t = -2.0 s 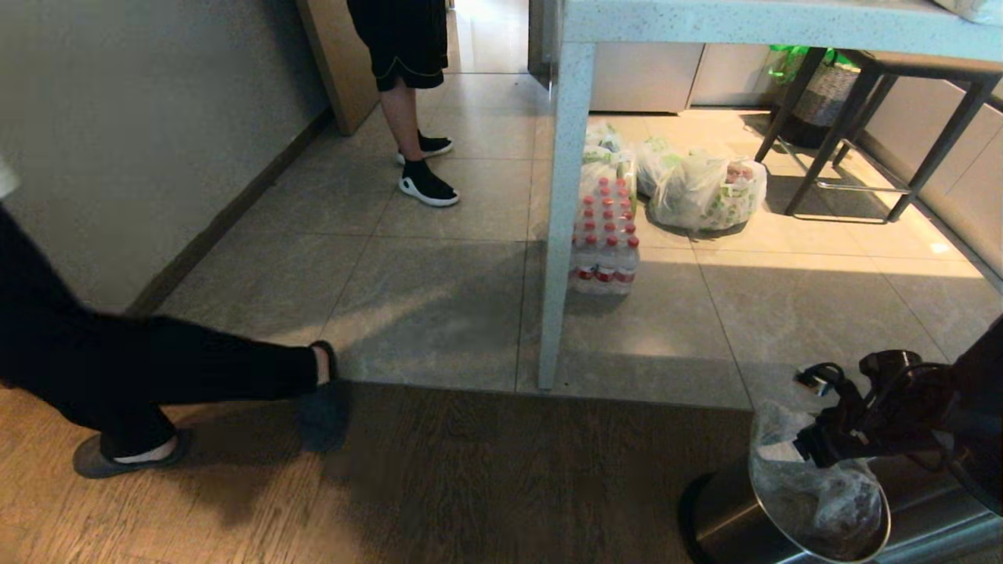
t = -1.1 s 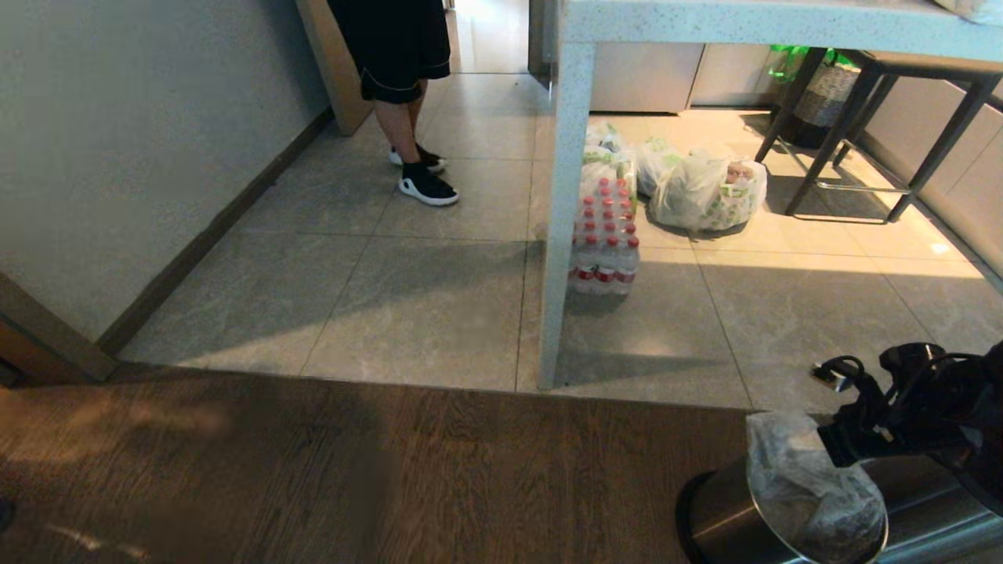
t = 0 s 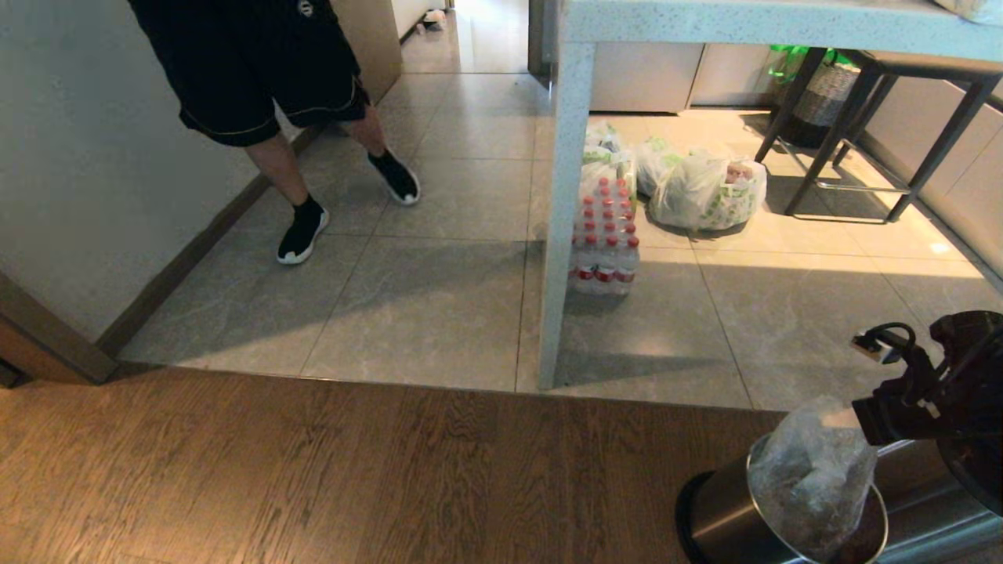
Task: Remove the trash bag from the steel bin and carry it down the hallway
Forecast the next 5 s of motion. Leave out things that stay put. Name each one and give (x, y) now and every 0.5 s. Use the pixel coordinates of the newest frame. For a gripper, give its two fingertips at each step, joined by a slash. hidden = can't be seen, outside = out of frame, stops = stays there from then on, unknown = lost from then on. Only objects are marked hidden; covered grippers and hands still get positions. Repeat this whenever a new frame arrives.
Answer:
translucent white trash bag: (810, 478) (826, 472) (845, 466) (864, 459) (856, 462) (845, 465) (834, 474) (829, 482) stops
robot's right gripper: (818, 420)/(819, 420) (863, 407)/(864, 407) (913, 397)/(915, 397) (958, 379)/(960, 379) (945, 368)/(946, 368) (911, 383)/(913, 382) (870, 404)/(871, 404) (849, 426)/(850, 426) (837, 435)/(853, 429) (834, 439)/(866, 427) (835, 458)/(873, 441)

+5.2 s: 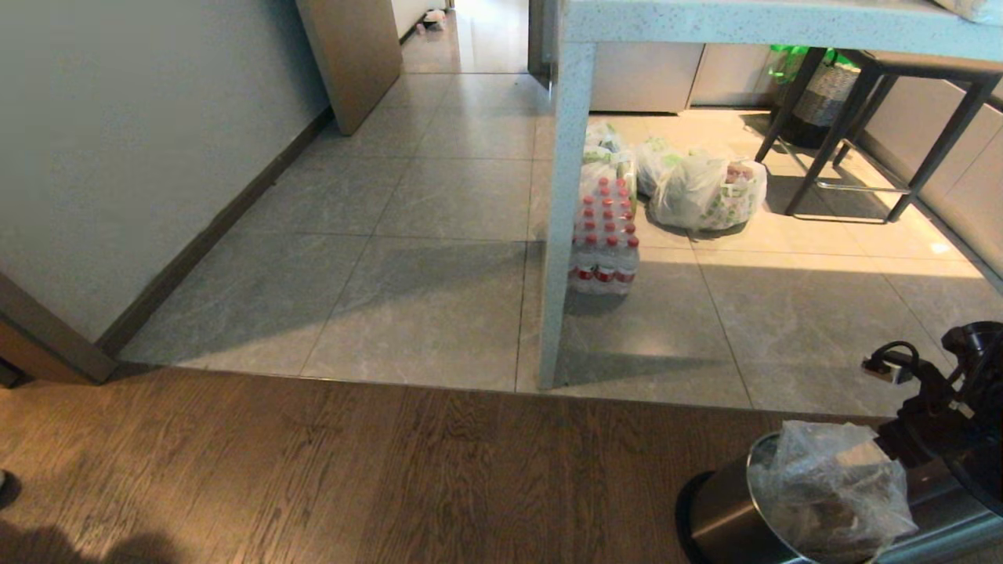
robot's right gripper: (835, 461)/(873, 442) (842, 467)/(880, 450) (860, 480)/(894, 461) (858, 495)/(887, 468) (857, 508)/(887, 475) (850, 536)/(874, 495) (829, 518)/(852, 475) (811, 507)/(830, 459) (801, 506)/(820, 460) (804, 518)/(823, 474) (809, 506)/(820, 485)

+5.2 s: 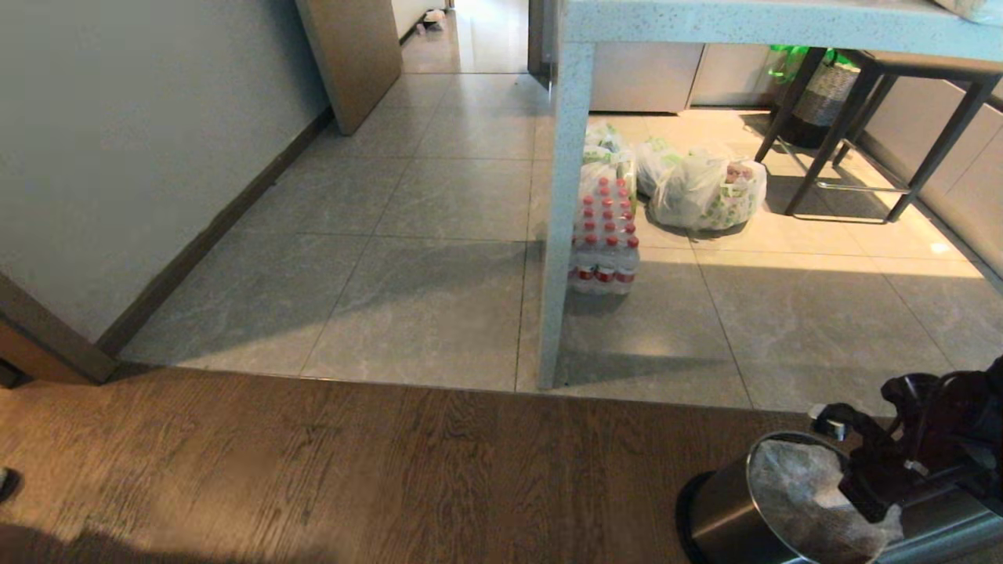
translucent white trash bag: (818, 501) (831, 491) (845, 481) (857, 475) (863, 486) (870, 497) (875, 505) (875, 505) (875, 506) (872, 508) (865, 513)
robot's right gripper: (814, 501)/(817, 496) (821, 477)/(822, 476) (869, 441)/(870, 441) (935, 412)/(937, 412) (975, 516)/(977, 516) outside outside stops

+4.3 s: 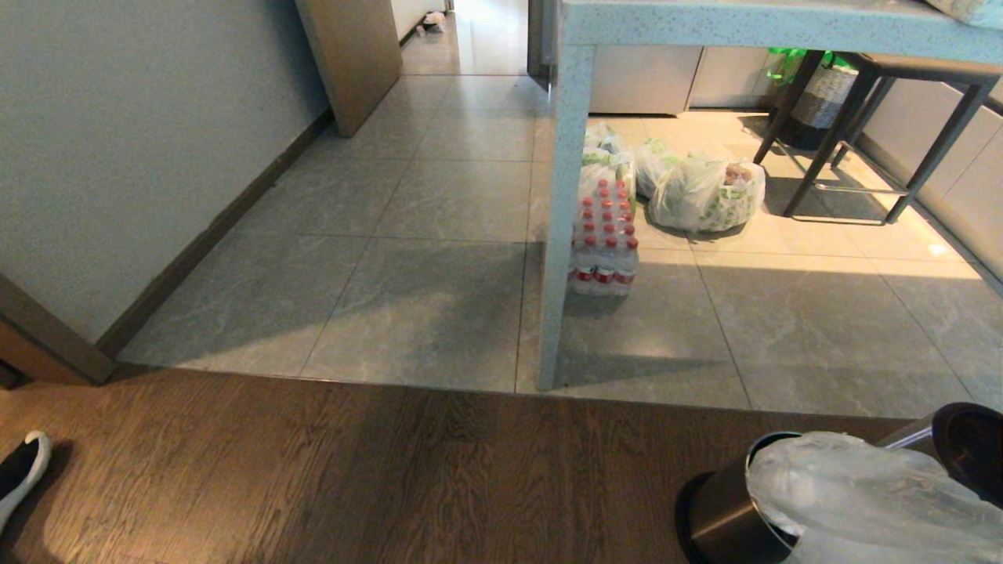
translucent white trash bag: (875, 506) (867, 511) (863, 520) (865, 536) (871, 544) (873, 544) (891, 542) (909, 557) (900, 556) stops

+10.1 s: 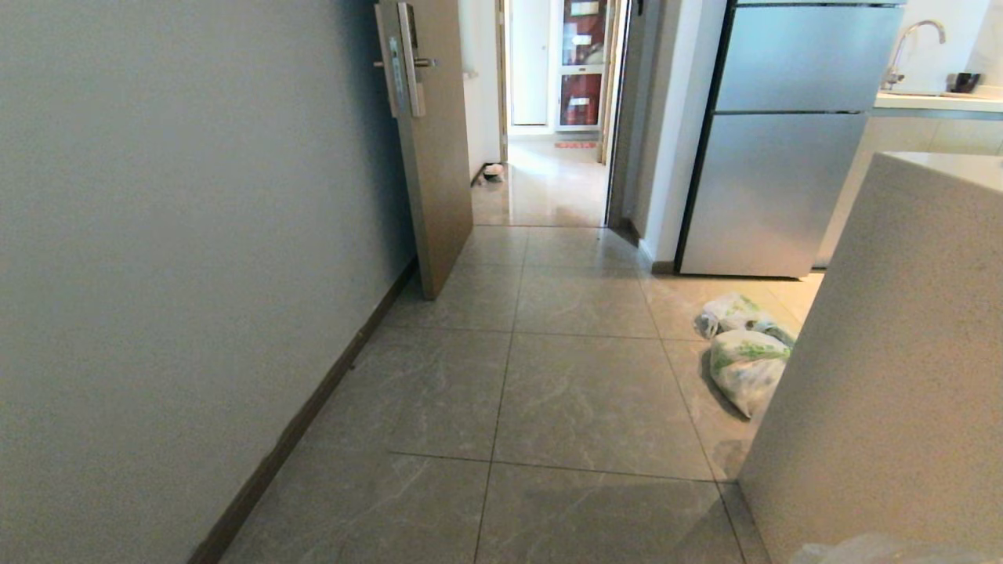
translucent white trash bag: (893, 556) (899, 558) (893, 556) (896, 557) (895, 557) (894, 556) (894, 556) (897, 557) (900, 558) (911, 558) (921, 558)

